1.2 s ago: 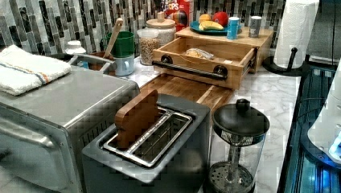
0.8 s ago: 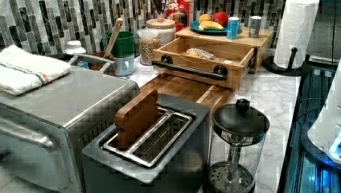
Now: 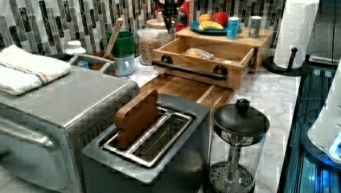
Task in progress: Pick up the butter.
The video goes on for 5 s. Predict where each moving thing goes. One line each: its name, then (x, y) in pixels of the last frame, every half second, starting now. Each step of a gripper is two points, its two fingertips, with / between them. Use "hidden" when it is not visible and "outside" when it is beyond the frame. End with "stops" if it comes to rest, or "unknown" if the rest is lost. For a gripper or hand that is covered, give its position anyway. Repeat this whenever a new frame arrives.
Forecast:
black two-finger gripper: (170, 34)/(172, 31) (184, 35)/(188, 34) (190, 31)/(198, 31) (194, 30)/(211, 31) (197, 29)/(221, 31) (202, 31)/(226, 33) (208, 45)/(232, 47) (211, 58)/(234, 61) (215, 62)/(237, 66) (218, 65)/(235, 68) (221, 65)/(231, 66)

